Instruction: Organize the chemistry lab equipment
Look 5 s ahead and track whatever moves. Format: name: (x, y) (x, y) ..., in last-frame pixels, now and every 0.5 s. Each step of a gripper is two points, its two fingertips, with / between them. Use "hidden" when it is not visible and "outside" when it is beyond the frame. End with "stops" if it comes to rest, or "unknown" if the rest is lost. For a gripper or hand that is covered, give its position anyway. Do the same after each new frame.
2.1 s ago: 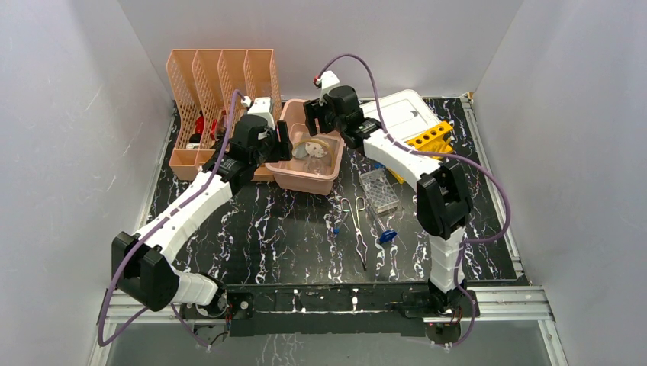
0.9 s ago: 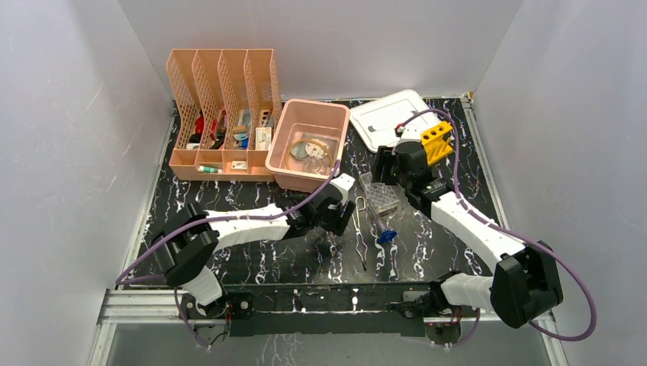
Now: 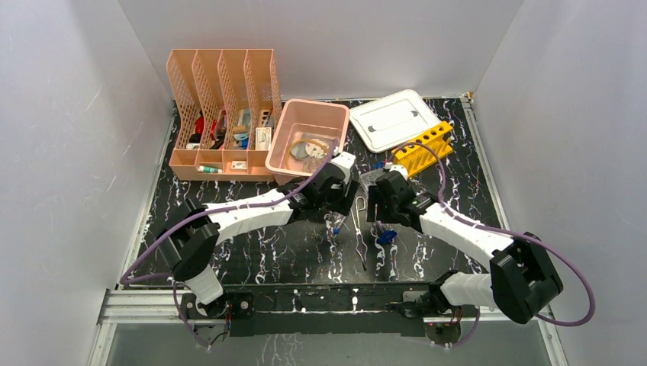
graduated cylinder with blue base: (378, 220) (375, 220) (371, 220) (364, 203) (348, 167) (337, 137) (343, 125) (340, 126) (322, 127) (301, 145) (302, 154)
clear tube rack: (381, 189) (388, 189) (396, 188) stops
robot's left gripper: (333, 193)/(351, 202) (317, 190)/(336, 196) (309, 185)/(328, 191) (324, 158)/(344, 163) (299, 145)/(321, 146) (296, 146)/(317, 150) (295, 162)/(316, 165) (296, 180)/(316, 182) (292, 161)/(313, 163) (251, 145)/(276, 144) (252, 154)/(276, 152)
robot's right gripper: (369, 215)/(389, 216) (375, 227)/(383, 226) (369, 228)/(375, 228) (360, 208)/(366, 207) (345, 170)/(351, 169) (335, 147)/(341, 146) (343, 137)/(348, 136) (336, 139)/(341, 138) (307, 147)/(312, 146) (298, 164)/(303, 162) (299, 167)/(306, 165)

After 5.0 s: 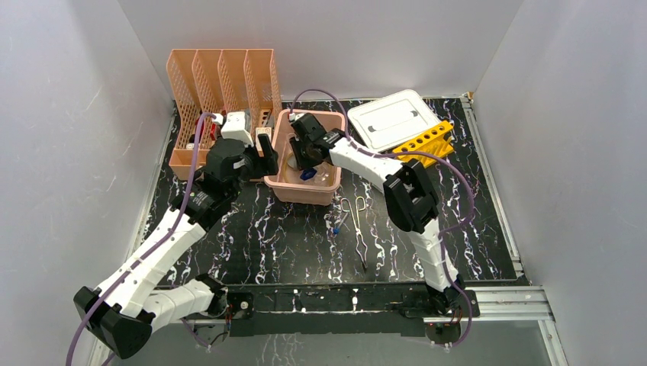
metal crucible tongs: (358, 230) (358, 230) (358, 230) (358, 230) (358, 230) (358, 230) (358, 230) (357, 229) (357, 223) (362, 215) (365, 201)
robot's left gripper: (252, 154)/(276, 152) (251, 155)/(276, 153) (261, 158)/(283, 158) (330, 186)/(347, 194) (334, 213)/(350, 224) (328, 171)/(347, 181) (319, 173)/(339, 182) stops
robot's right gripper: (300, 167)/(305, 165) (296, 170)/(311, 165) (299, 153)/(316, 147) (343, 131)/(363, 128) (375, 150)/(394, 150) (352, 216)/(376, 212) (352, 255)/(374, 250) (362, 266)/(377, 262) (367, 260)/(367, 260) (370, 248)/(370, 248) (382, 243)/(382, 243)

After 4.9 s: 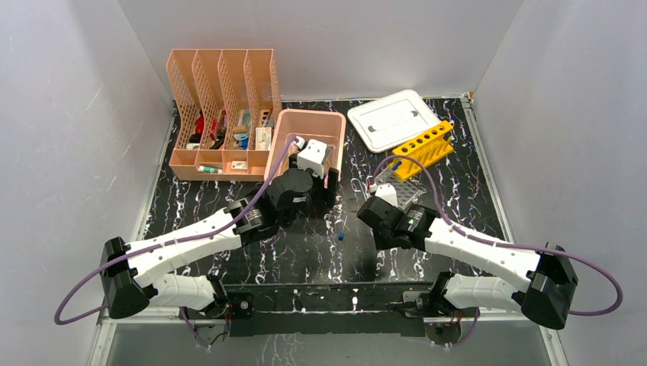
metal crucible tongs: (368, 210) (357, 177) (329, 153) (311, 140) (307, 143) (305, 154) (305, 159) (304, 167) (306, 169) (303, 170) (298, 172)
robot's left gripper: (317, 173)/(339, 181) (280, 157)/(303, 159) (272, 162)/(295, 164) (254, 165)/(278, 165) (248, 167)/(272, 167) (247, 167)/(271, 167) (247, 167)/(270, 167) (246, 167)/(269, 167) (247, 168)/(271, 168) (286, 159)/(309, 162) (294, 167)/(314, 168)
robot's right gripper: (382, 240)/(382, 240) (370, 210)/(370, 210) (344, 183)/(344, 183) (323, 169)/(323, 169) (319, 169)/(319, 169) (326, 175)/(326, 175) (324, 175)/(325, 175) (315, 183)/(329, 176) (312, 165)/(332, 155) (344, 152)/(367, 147) (367, 168)/(390, 164)

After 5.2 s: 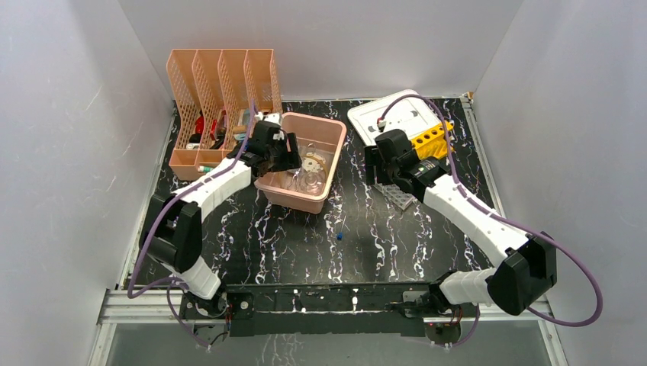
robot's left gripper: (281, 164)/(301, 161) (297, 145)/(315, 144) (332, 200)/(351, 209) (332, 220)/(347, 228) (337, 224)/(344, 228) (345, 222)/(350, 224) (349, 197)/(361, 203) (343, 211)/(355, 219) (342, 220)/(349, 225) (343, 221)/(347, 223) (357, 202)/(361, 203)
robot's right gripper: (370, 174)/(394, 171) (379, 181)/(379, 181) (380, 168)/(397, 170) (390, 162)/(407, 164) (390, 161)/(408, 164) stops

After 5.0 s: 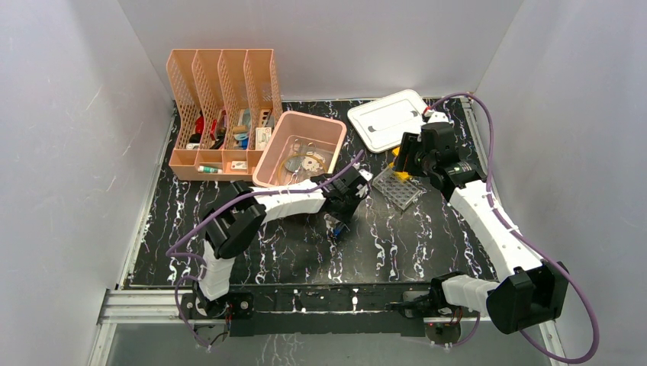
blue-capped test tube: (340, 225) (353, 178) (350, 155) (358, 151) (363, 147) (364, 143) (364, 143) (360, 152) (357, 165) (353, 172) (352, 170)
robot's left gripper: (346, 218)/(349, 220) (360, 164)/(363, 165) (351, 139)/(354, 139) (361, 138)/(364, 137) (365, 139)/(367, 138) (365, 137)/(367, 137) (358, 139)/(363, 138) (350, 139)/(351, 140) (350, 152)/(350, 154) (354, 145)/(354, 148) (350, 159)/(349, 160)
robot's right gripper: (396, 161)/(413, 164) (391, 156)/(410, 159) (364, 159)/(381, 154) (359, 158)/(372, 153) (356, 155)/(367, 152) (359, 152)/(361, 152) (359, 154)/(360, 153) (357, 171)/(358, 170) (354, 181)/(355, 180) stops

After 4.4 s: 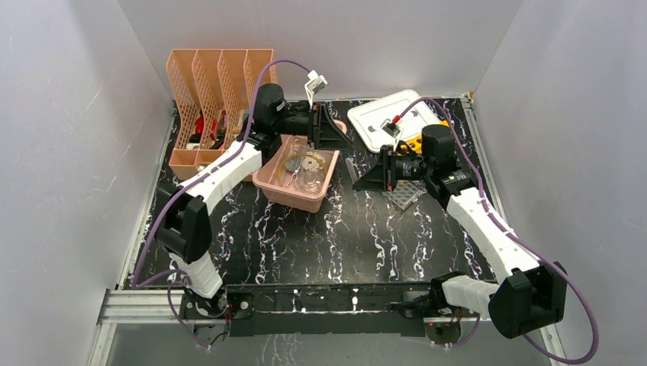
blue-capped test tube: (353, 172) (352, 171) (352, 170) (351, 171) (352, 164) (350, 139) (346, 119) (344, 116) (351, 120) stops
robot's left gripper: (353, 145)/(353, 147) (351, 156)/(351, 158) (350, 157)/(349, 159) (351, 158)/(350, 158) (352, 155)/(352, 156) (349, 141)/(349, 140) (337, 115)/(336, 114) (329, 111)/(328, 109) (340, 114)/(339, 113) stops
robot's right gripper: (352, 184)/(353, 184) (351, 180)/(352, 179) (351, 179)/(351, 178) (349, 181)/(350, 180) (348, 182)/(352, 178) (351, 169)/(361, 161) (362, 145)/(375, 138) (361, 128)/(372, 125) (357, 119)/(365, 117) stops

